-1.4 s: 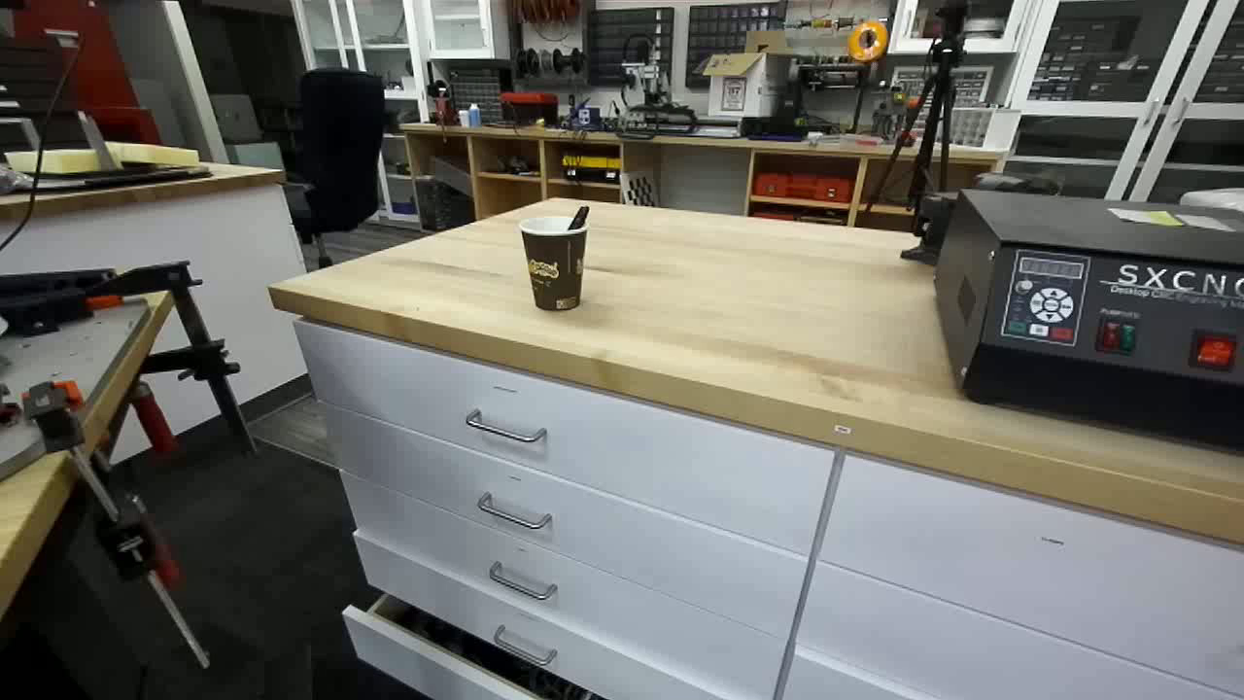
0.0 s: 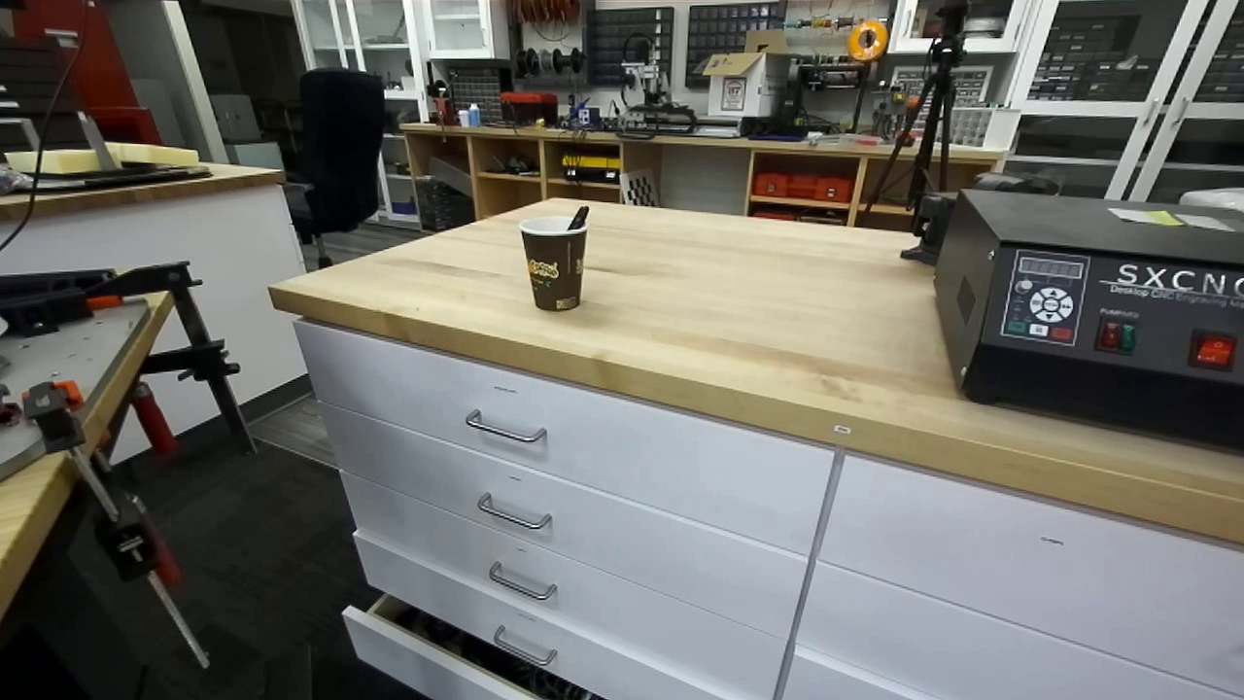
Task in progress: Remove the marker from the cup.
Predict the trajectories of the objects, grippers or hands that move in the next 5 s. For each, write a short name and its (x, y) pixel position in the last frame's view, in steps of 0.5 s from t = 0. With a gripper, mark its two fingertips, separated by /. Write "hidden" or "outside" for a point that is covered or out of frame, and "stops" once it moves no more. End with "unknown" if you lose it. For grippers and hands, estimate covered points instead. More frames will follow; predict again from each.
grey marker with black cap: (562, 253) (562, 253) (562, 253) (562, 253) (562, 253) (562, 253) (562, 253) (562, 253) (562, 253) (559, 240) (551, 200)
black robot gripper: outside (529, 21)/(593, 23) (537, 71)/(594, 75) (538, 113)/(588, 117) (540, 147)/(584, 151) (541, 179)/(580, 184) (542, 212)/(575, 218) (560, 203)/(591, 210) (570, 210)/(594, 217) (572, 208)/(587, 213) (562, 171)/(573, 176)

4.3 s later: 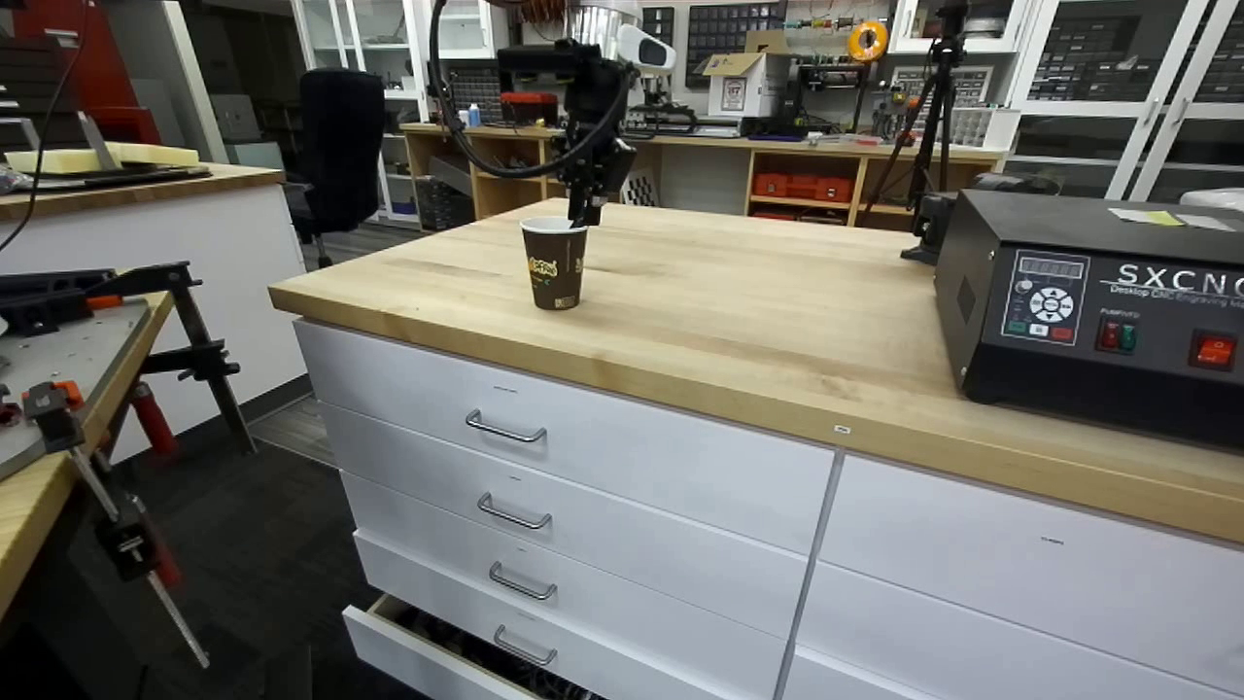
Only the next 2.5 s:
grey marker with black cap: (562, 253) (554, 213) (546, 174) (519, 149) (460, 168) (460, 221)
black robot gripper: (575, 220)/(591, 226) (565, 183)/(578, 188) (555, 147)/(565, 151) (527, 124)/(536, 127) (468, 143)/(477, 145) (435, 147)/(464, 150)

